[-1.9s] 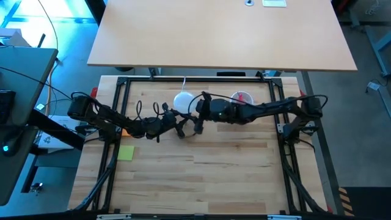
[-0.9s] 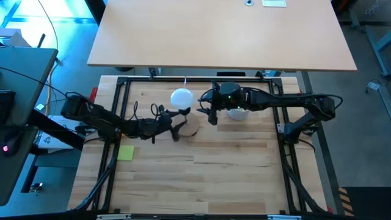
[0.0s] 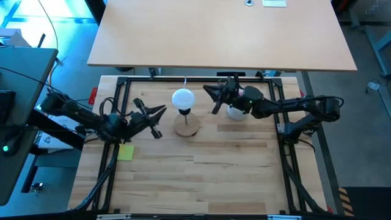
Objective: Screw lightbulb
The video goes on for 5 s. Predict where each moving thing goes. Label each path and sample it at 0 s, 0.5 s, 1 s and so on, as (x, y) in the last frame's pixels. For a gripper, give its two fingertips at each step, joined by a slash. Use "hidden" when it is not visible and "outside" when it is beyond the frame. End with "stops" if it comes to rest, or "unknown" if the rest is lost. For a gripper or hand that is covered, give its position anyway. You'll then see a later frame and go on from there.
robot's left gripper: (165, 105)/(166, 107) (173, 100)/(173, 100) (169, 97)/(169, 97) (173, 100)/(173, 100) (169, 98)/(169, 98) (171, 96)/(171, 96) (172, 105)/(172, 105) (171, 93)/(171, 93) (175, 104)/(175, 104) (171, 98)/(171, 98) (174, 100)/(174, 100)
robot's right gripper: (203, 86)/(204, 86) (195, 95)/(195, 95) (198, 97)/(198, 97) (195, 99)/(195, 99) (198, 99)/(198, 99) (195, 107)/(195, 107) (199, 92)/(199, 92) (195, 114)/(195, 114) (197, 97)/(197, 97) (197, 110)/(197, 110) (196, 101)/(196, 101)

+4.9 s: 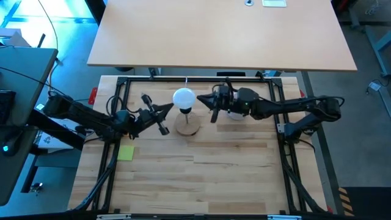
robot's left gripper: (173, 103)/(173, 103) (170, 95)/(170, 95) (172, 97)/(172, 97) (170, 100)/(170, 100) (172, 96)/(172, 96) (172, 104)/(172, 104) (170, 91)/(170, 91) (173, 103)/(173, 103) (172, 92)/(172, 92) (175, 101)/(175, 101) (172, 89)/(172, 89)
robot's right gripper: (197, 97)/(197, 97) (198, 103)/(198, 103) (195, 99)/(195, 99) (200, 96)/(200, 96) (194, 105)/(194, 105) (199, 93)/(199, 93) (195, 116)/(195, 116) (202, 94)/(202, 94) (198, 115)/(198, 115) (201, 97)/(201, 97) (199, 114)/(199, 114)

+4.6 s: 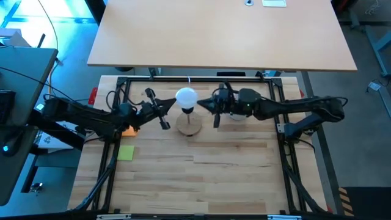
robot's left gripper: (176, 99)/(176, 99) (172, 91)/(172, 91) (174, 93)/(174, 93) (173, 96)/(173, 96) (173, 91)/(173, 91) (172, 100)/(172, 100) (171, 91)/(171, 91) (173, 93)/(173, 93) (173, 93)/(173, 93) (174, 90)/(174, 90) (172, 94)/(172, 94)
robot's right gripper: (198, 102)/(198, 102) (201, 104)/(201, 104) (194, 107)/(194, 107) (199, 93)/(199, 93) (193, 111)/(193, 111) (198, 92)/(198, 92) (194, 106)/(194, 106) (195, 93)/(195, 93) (198, 91)/(198, 91) (194, 104)/(194, 104) (202, 86)/(202, 86)

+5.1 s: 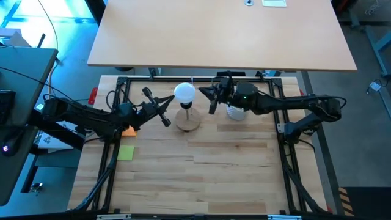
robot's left gripper: (174, 95)/(174, 95) (172, 87)/(172, 87) (174, 93)/(174, 93) (173, 91)/(173, 91) (174, 95)/(174, 95) (172, 93)/(172, 93) (174, 91)/(174, 91) (172, 93)/(172, 93) (172, 91)/(172, 91) (173, 100)/(173, 100) (170, 89)/(170, 89)
robot's right gripper: (200, 89)/(200, 89) (197, 104)/(197, 104) (196, 92)/(196, 92) (197, 98)/(197, 98) (198, 94)/(198, 94) (200, 91)/(200, 91) (197, 96)/(197, 96) (199, 97)/(199, 97) (193, 103)/(193, 103) (200, 97)/(200, 97) (191, 106)/(191, 106)

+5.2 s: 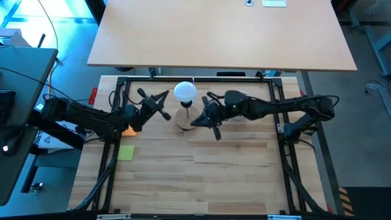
robot's left gripper: (169, 90)/(169, 90) (169, 106)/(169, 106) (174, 106)/(174, 106) (175, 102)/(175, 102) (177, 101)/(177, 101) (176, 96)/(176, 96) (176, 96)/(176, 96) (173, 93)/(173, 93) (170, 94)/(170, 94) (173, 93)/(173, 93) (170, 91)/(170, 91)
robot's right gripper: (191, 123)/(191, 123) (206, 128)/(206, 128) (219, 108)/(219, 108) (221, 97)/(221, 97) (219, 104)/(219, 104) (219, 107)/(219, 107) (218, 103)/(218, 103) (216, 96)/(216, 96) (223, 69)/(223, 69) (204, 96)/(204, 96) (208, 90)/(208, 90)

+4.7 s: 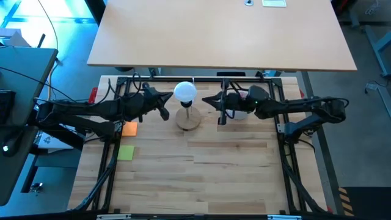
white globe lightbulb: (185, 92) (185, 92) (185, 91) (184, 90) (184, 90) (184, 89) (183, 89) (185, 88) (188, 84) (188, 85) (189, 81)
robot's left gripper: (172, 92)/(172, 92) (169, 91)/(169, 91) (172, 84)/(172, 84) (173, 81)/(173, 81) (174, 96)/(174, 96) (169, 87)/(169, 87) (177, 101)/(177, 101) (173, 88)/(173, 88) (176, 99)/(176, 99) (172, 88)/(172, 88) (175, 96)/(175, 96)
robot's right gripper: (203, 98)/(203, 98) (214, 86)/(214, 86) (212, 96)/(212, 96) (196, 95)/(196, 95) (197, 85)/(197, 85) (196, 99)/(196, 99) (195, 82)/(195, 82) (192, 95)/(192, 95) (197, 79)/(197, 79) (194, 92)/(194, 92) (202, 76)/(202, 76)

